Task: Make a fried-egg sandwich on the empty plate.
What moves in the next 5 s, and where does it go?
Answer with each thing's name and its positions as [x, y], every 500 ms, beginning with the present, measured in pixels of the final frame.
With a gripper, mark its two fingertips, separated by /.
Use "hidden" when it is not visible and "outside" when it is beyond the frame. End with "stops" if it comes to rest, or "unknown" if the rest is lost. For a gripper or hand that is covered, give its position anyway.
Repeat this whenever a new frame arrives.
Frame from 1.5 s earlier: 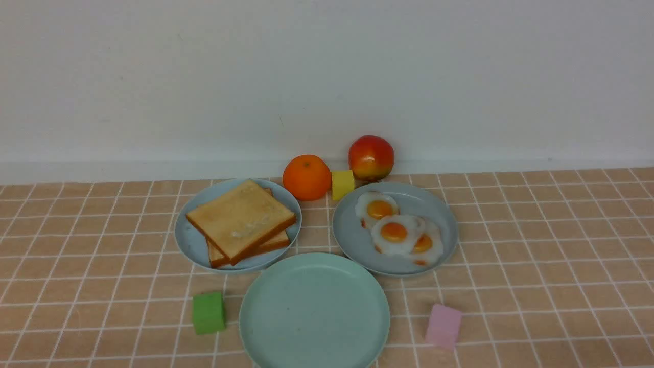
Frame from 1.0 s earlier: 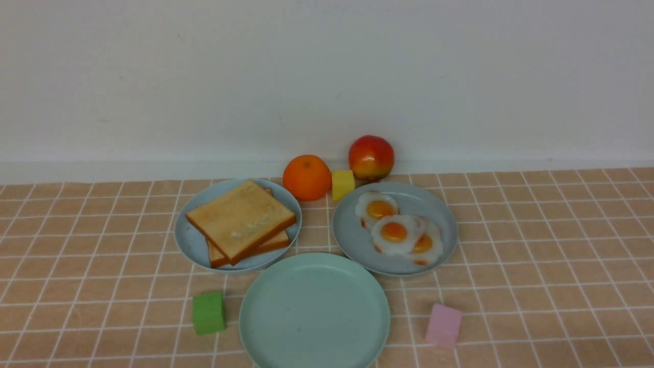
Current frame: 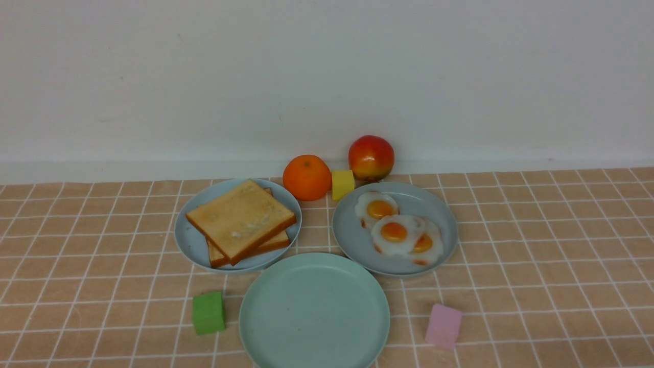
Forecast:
robot's left gripper: outside outside outside outside outside [38, 226]/[60, 209] [164, 232]/[182, 219] [196, 222]/[211, 211] stops
robot's right gripper: outside outside outside outside outside outside [563, 275]/[581, 275] [556, 270]/[574, 270] stops

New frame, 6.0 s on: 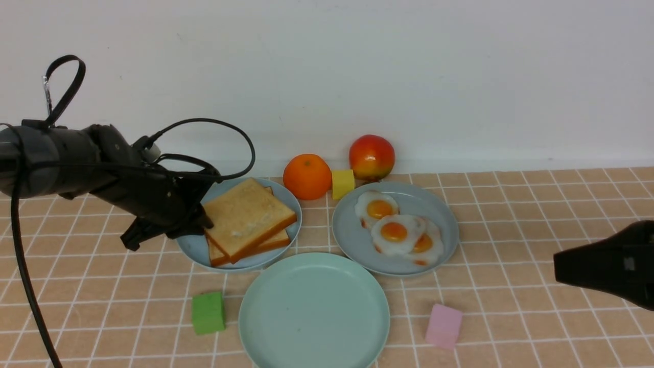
toast slice: [244, 219] [235, 196] [289, 265] [308, 300] [311, 305] [314, 315] stops
robot's left gripper: [202, 229]/[207, 225] [192, 188]/[193, 187] [254, 239]/[255, 239] [273, 277]/[274, 276] [267, 283]/[280, 280] [213, 202]/[249, 195] [245, 279]/[249, 281] [236, 319]/[236, 319] [235, 323]/[235, 323] [235, 323]/[235, 323] [230, 333]/[230, 333]
robot's right gripper: [556, 268]/[573, 268] [556, 269]/[573, 269] [553, 303]/[568, 295] [539, 315]/[539, 315] [538, 307]/[539, 307] [531, 291]/[532, 290] [491, 222]/[505, 217] [424, 200]/[448, 202] [412, 213]/[435, 223] [410, 229]/[427, 237] [418, 228]/[420, 229]

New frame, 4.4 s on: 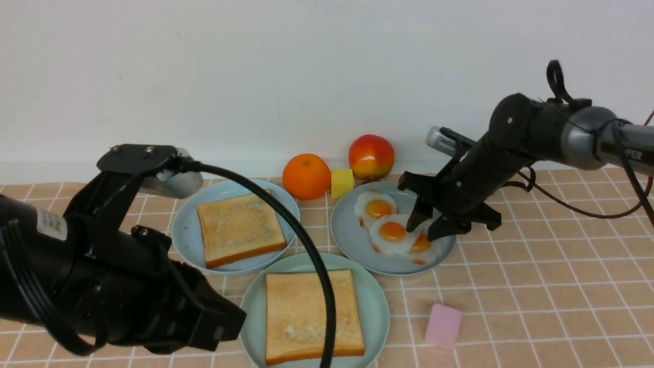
toast slice: [241, 228] [241, 228] [241, 228] [241, 228] [241, 228] [241, 228] [241, 228] [241, 228] [237, 226] [282, 174] [300, 264]
fried egg: [395, 234] [394, 236] [375, 249] [326, 277] [302, 296] [305, 300] [306, 301] [306, 301] [306, 301] [306, 301] hidden
robot's left gripper: [235, 323]/[235, 323] [232, 330]/[232, 330] [229, 340]/[229, 340] [228, 342]/[229, 343] [227, 344]/[230, 346] [193, 251]/[199, 251] [194, 208]/[200, 206] [199, 243]/[220, 235] [205, 244]/[207, 243] [239, 200]/[241, 200] [268, 320]/[270, 319]
robot's right gripper: [408, 228]/[428, 237] [417, 229]/[419, 230] [420, 197]/[422, 197] [326, 274]/[327, 274] [309, 277]/[332, 275] [372, 197]/[387, 184] [521, 248]/[521, 248] [561, 361]/[561, 361] outside/[552, 367] stops

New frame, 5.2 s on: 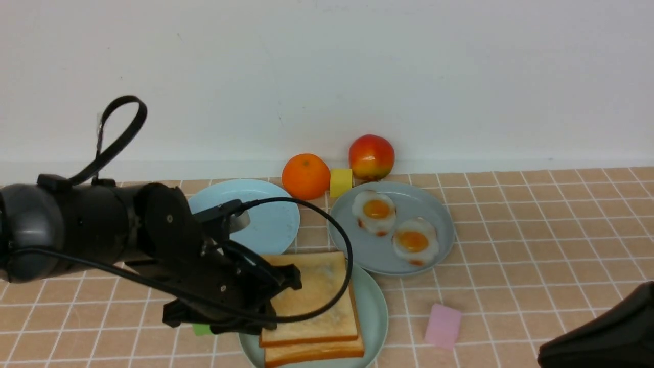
robot's left gripper: [263, 325]/[274, 322] [244, 282]/[280, 277] outside outside outside outside outside outside outside stops
robot's right gripper: outside/[550, 365] [583, 283]/[587, 279] outside outside outside outside outside outside outside outside outside

